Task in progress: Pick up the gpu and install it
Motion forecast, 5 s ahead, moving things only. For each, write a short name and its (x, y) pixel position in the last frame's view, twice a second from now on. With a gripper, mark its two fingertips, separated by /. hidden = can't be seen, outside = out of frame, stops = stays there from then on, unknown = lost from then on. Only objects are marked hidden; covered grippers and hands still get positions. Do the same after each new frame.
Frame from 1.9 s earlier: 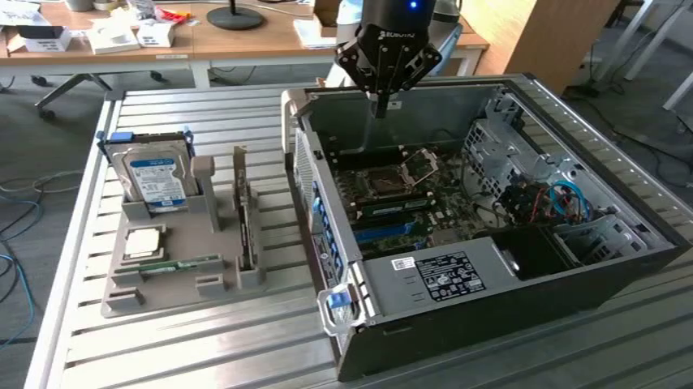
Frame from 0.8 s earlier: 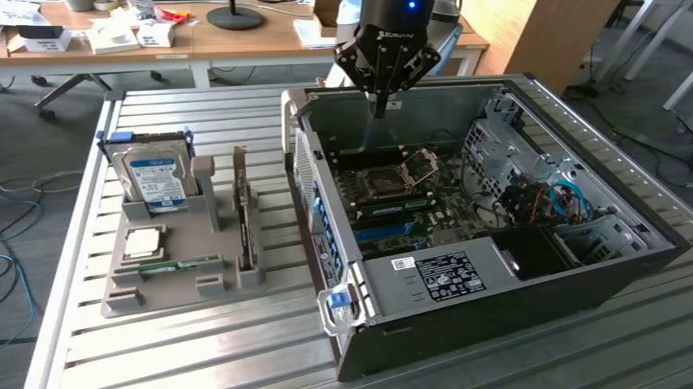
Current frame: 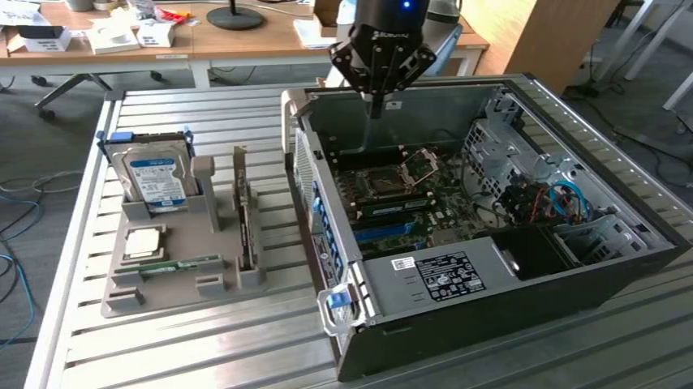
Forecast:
gripper: (373, 115)/(372, 115) (370, 115)/(369, 115) (366, 115)/(366, 115) (363, 116)/(363, 116) (359, 116)/(359, 116) (356, 116)/(355, 116) (352, 117)/(352, 117) (348, 117)/(348, 117) (344, 117)/(344, 117) (340, 118)/(340, 118) (336, 118)/(335, 118)

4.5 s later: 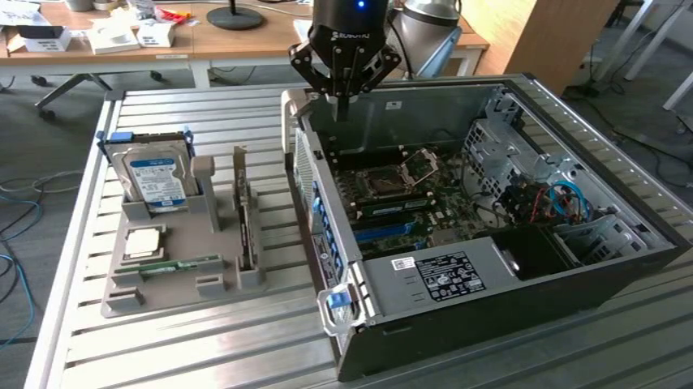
gripper: (340, 118)/(340, 118) (336, 118)/(335, 118) (331, 119)/(331, 119) (325, 119)/(324, 119) (317, 120)/(316, 120) (310, 121)/(309, 121) (301, 122)/(301, 122) (292, 123)/(292, 123) (285, 124)/(284, 124) (277, 124)/(277, 124) (270, 125)/(270, 125)

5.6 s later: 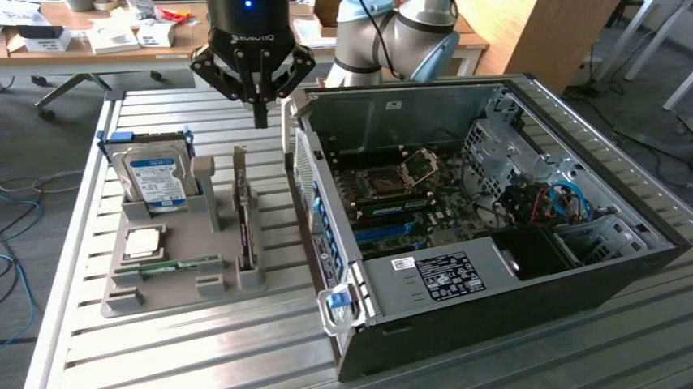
gripper: (262, 126)/(261, 126) (255, 127)/(254, 127) (248, 127)/(247, 127) (246, 128)/(245, 128) (245, 128)/(244, 128) (242, 128)/(242, 128) (237, 129)/(236, 129) (235, 129)/(235, 129) (235, 132)/(235, 132) stops

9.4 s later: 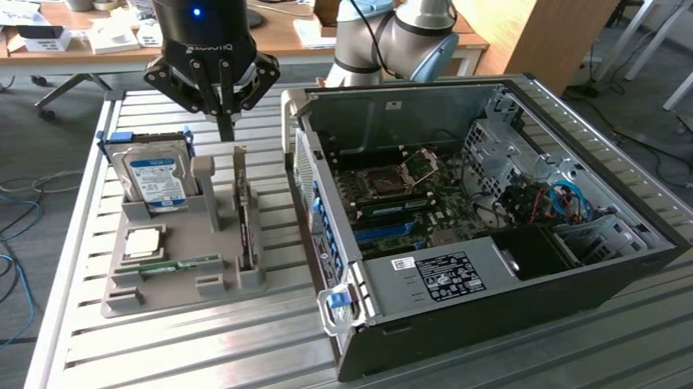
gripper: (229, 139)/(228, 139) (232, 139)/(226, 139) (240, 138)/(217, 139) (243, 137)/(214, 139) (243, 137)/(214, 139) (243, 139)/(215, 141) (244, 144)/(216, 146) (244, 147)/(216, 149) stops

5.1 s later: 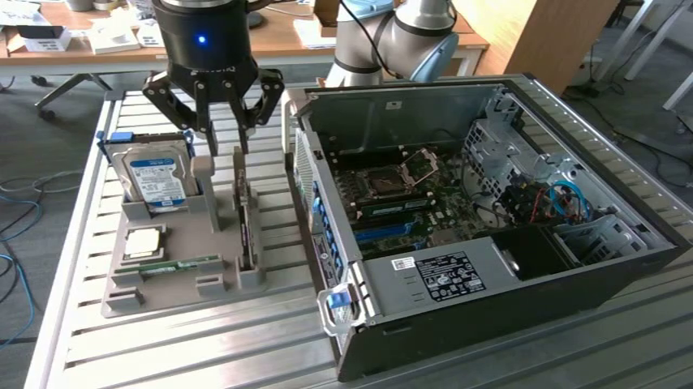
gripper: (245, 151)/(217, 154) (245, 153)/(217, 155) (245, 153)/(218, 156) (245, 154)/(218, 156) (245, 156)/(218, 158) (246, 161)/(219, 164) (247, 166)/(220, 168) (247, 169)/(221, 171) (248, 173)/(222, 175) (248, 177)/(223, 180) (249, 182)/(224, 184)

